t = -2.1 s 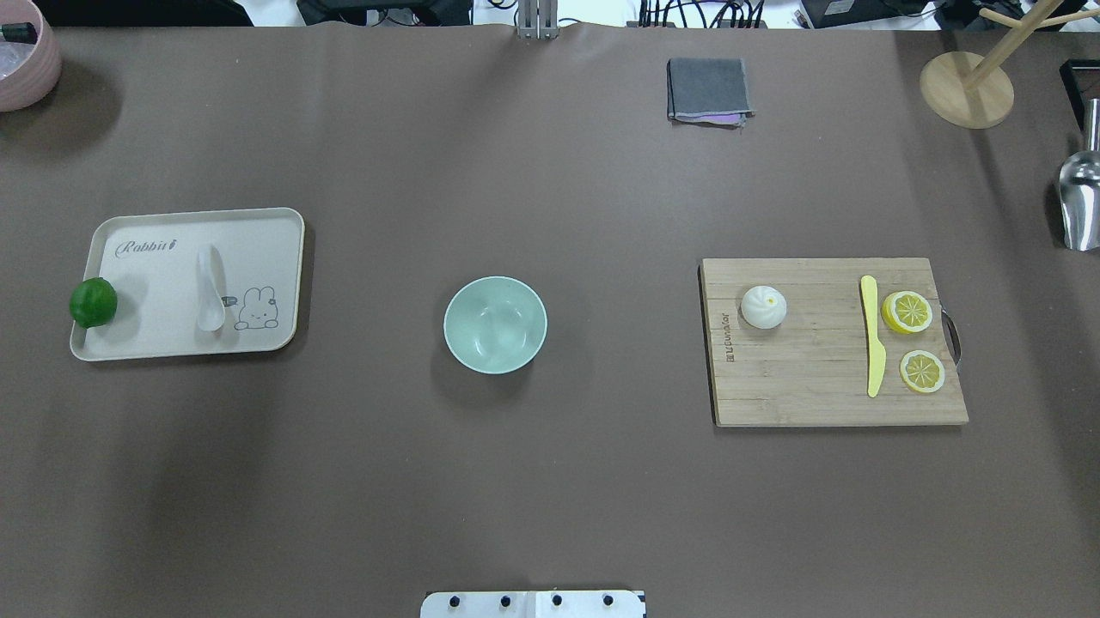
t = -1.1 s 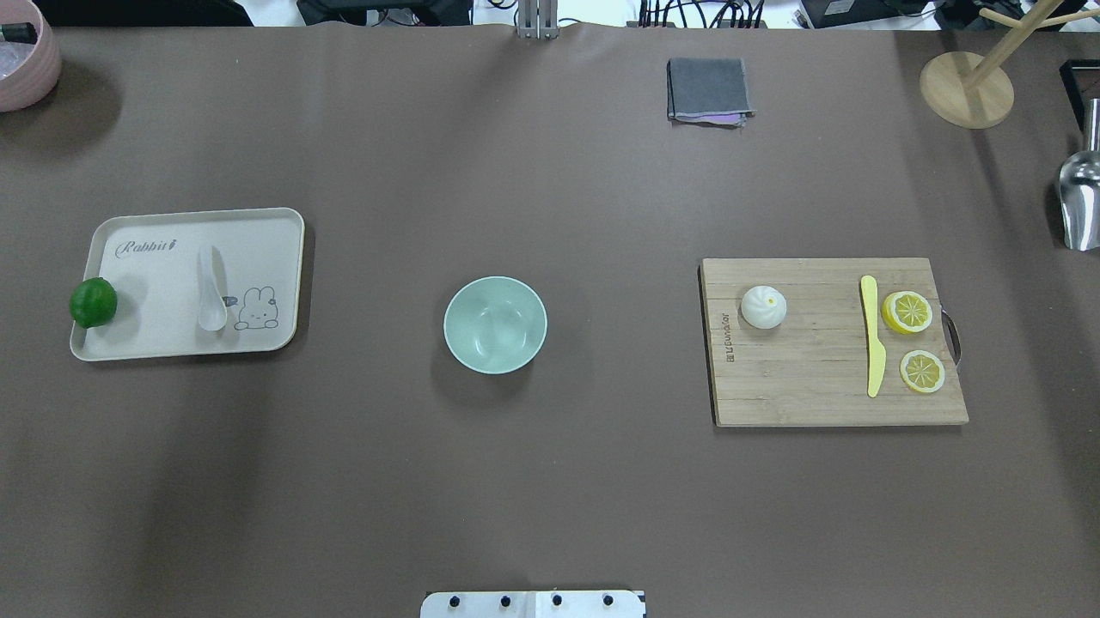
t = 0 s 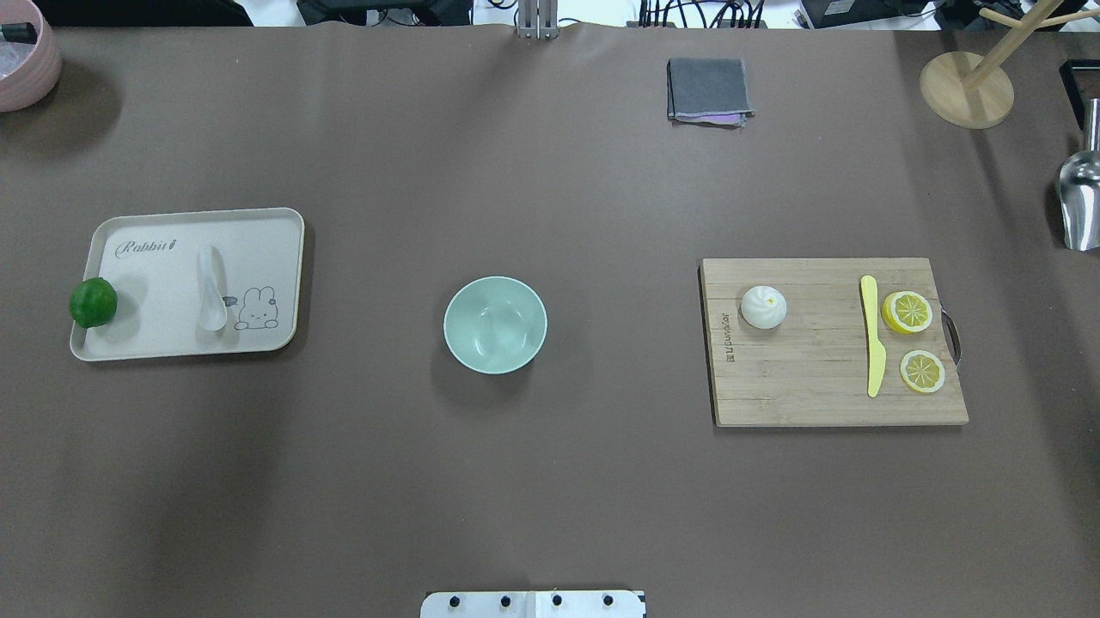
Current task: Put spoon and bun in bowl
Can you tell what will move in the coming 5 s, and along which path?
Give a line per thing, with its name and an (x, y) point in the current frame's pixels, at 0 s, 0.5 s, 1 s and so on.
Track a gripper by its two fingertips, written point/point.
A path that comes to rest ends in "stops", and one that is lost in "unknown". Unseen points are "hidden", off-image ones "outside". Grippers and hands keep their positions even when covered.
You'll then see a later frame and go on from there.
white ceramic spoon: (210, 292) (210, 292) (210, 292) (210, 292) (209, 292) (203, 297) (253, 290) (388, 301) (423, 304) (458, 307) (492, 311)
robot's left gripper: outside outside (52, 230)/(113, 232) (150, 256)/(205, 257) (179, 276)/(225, 277) (201, 279)/(216, 279) (240, 260)/(250, 260) (403, 280)/(414, 280) (474, 292)/(484, 293) (478, 288)/(503, 289) (458, 281)/(518, 283)
robot's right gripper: outside outside (963, 228)/(1028, 230) (850, 250)/(914, 253) (826, 255)/(889, 259) (822, 256)/(886, 259) (820, 256)/(883, 260) (794, 279)/(858, 280) (775, 300)/(839, 298) (755, 301)/(817, 298) (747, 302)/(792, 298)

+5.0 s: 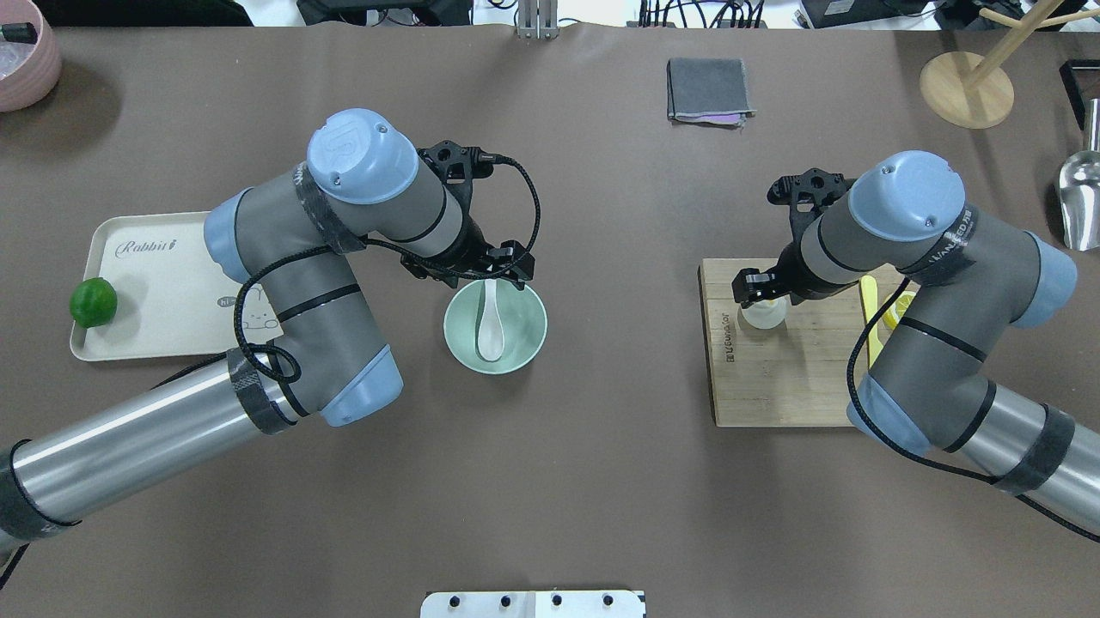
white steamed bun: (763, 307) (749, 305) (673, 295) (580, 319) (500, 341) (509, 350) stops
robot's left gripper: (458, 281)/(519, 283) (455, 272)/(516, 273) (298, 232)/(357, 235) (158, 215)/(212, 226) (146, 215)/(199, 226) (132, 211)/(187, 223) (30, 208)/(85, 225) outside outside outside outside
robot's right gripper: (746, 302)/(793, 298) (757, 301)/(770, 300) (674, 287)/(683, 287) (533, 293)/(539, 295) (484, 301)/(513, 307) (561, 294)/(626, 306) (786, 227)/(850, 228) (1009, 188)/(1067, 178) outside outside outside

